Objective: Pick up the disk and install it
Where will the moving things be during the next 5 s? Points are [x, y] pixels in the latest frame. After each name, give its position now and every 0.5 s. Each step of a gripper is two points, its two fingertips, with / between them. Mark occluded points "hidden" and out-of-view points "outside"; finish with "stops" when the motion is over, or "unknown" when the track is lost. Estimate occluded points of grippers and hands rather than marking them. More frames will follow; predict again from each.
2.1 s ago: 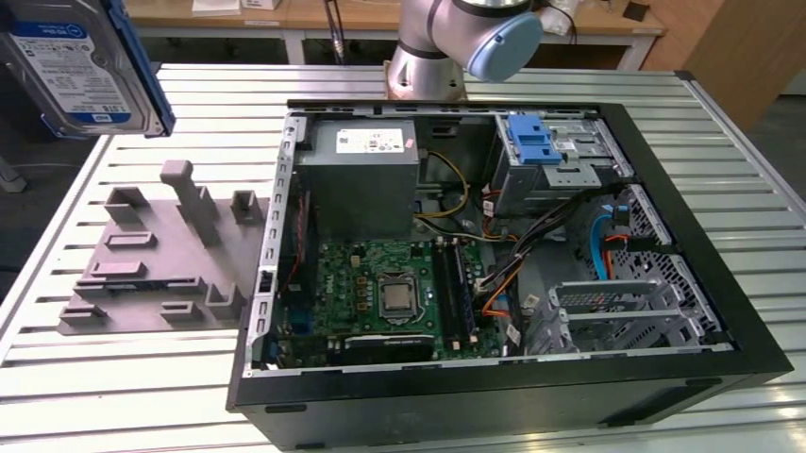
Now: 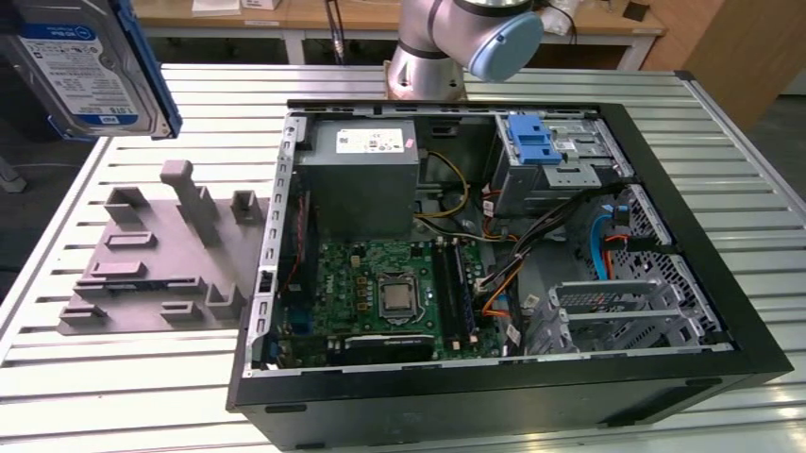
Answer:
hard disk in blue caddy: [83, 53] [85, 54] [87, 55] [89, 55] [91, 58] [93, 60] [95, 63] [97, 65] [102, 67] [107, 68] [111, 68]
robot gripper: [2, 34]/[10, 26] [4, 34]/[12, 26] [6, 34]/[14, 27] [9, 35]/[16, 28] [11, 37]/[18, 30] [13, 40]/[20, 31] [14, 42]/[22, 33] [16, 44]/[24, 35] [21, 45]/[29, 36] [26, 45]/[34, 37] [31, 45]/[39, 37]

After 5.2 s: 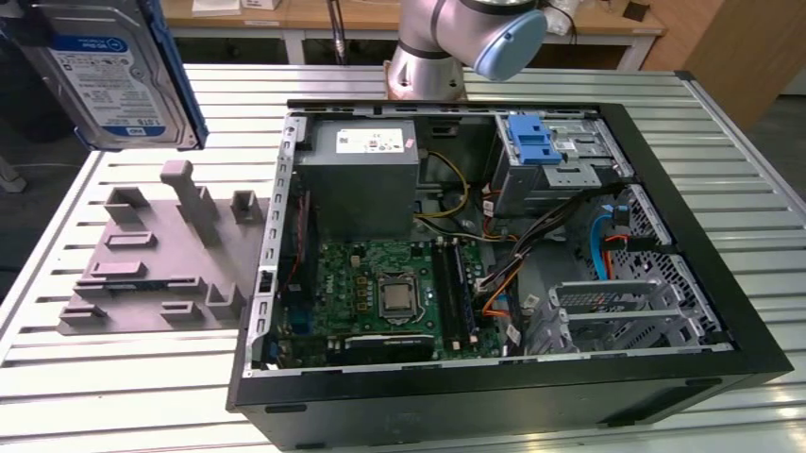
hard disk in blue caddy: [112, 68] [116, 69] [119, 69] [122, 69] [125, 70] [128, 70] [130, 70] [133, 71] [135, 72] [136, 72] [142, 72]
robot gripper: [33, 45]/[40, 37] [36, 46]/[44, 37] [40, 47]/[48, 38] [44, 48]/[52, 39] [47, 48]/[54, 39] [50, 48]/[57, 39] [54, 49]/[61, 40] [56, 50]/[64, 41] [58, 50]/[66, 42] [60, 50]/[67, 42] [66, 51]/[74, 42]

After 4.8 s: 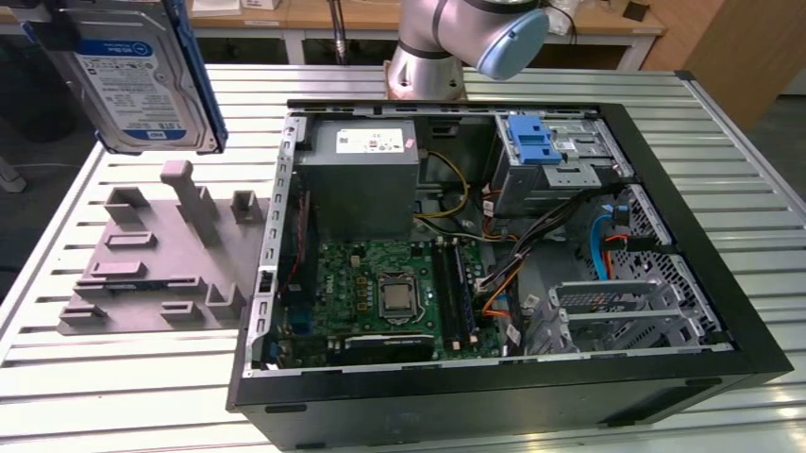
hard disk in blue caddy: [137, 72] [150, 72] [162, 73] [174, 74] [186, 74] [212, 75] [241, 76] [263, 76] [281, 78] [291, 82] [300, 86]
robot gripper: [60, 50]/[68, 42] [75, 51]/[82, 42] [90, 52]/[97, 43] [105, 53]/[111, 44] [119, 54]/[126, 45] [149, 55]/[155, 46] [185, 57]/[190, 48] [211, 58]/[215, 49] [230, 61]/[234, 52] [240, 66]/[244, 56] [250, 70]/[253, 61]

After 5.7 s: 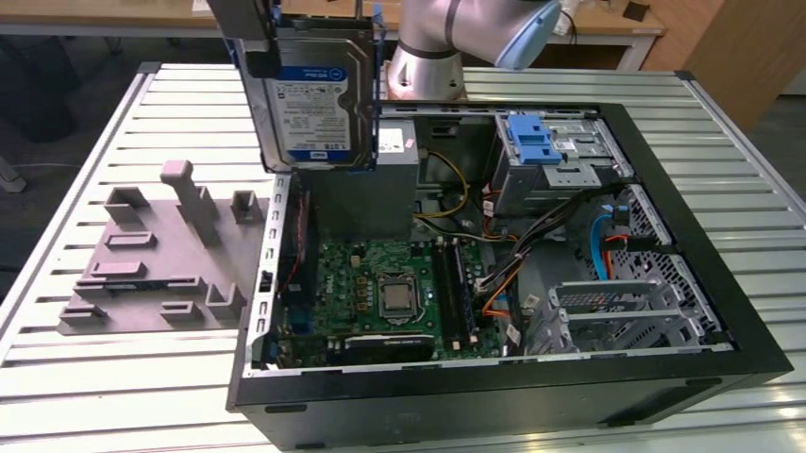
hard disk in blue caddy: [314, 92] [322, 92] [331, 93] [351, 94] [374, 94] [397, 96] [413, 98] [417, 105] [422, 109] [426, 110] [430, 110]
robot gripper: [263, 77]/[267, 67] [274, 78]/[277, 68] [284, 79]/[286, 69] [306, 80]/[308, 70] [331, 80]/[333, 70] [357, 82]/[358, 72] [378, 84]/[378, 74] [382, 92]/[382, 81] [387, 95]/[387, 85] [392, 96]/[392, 86] [396, 97]/[396, 87]

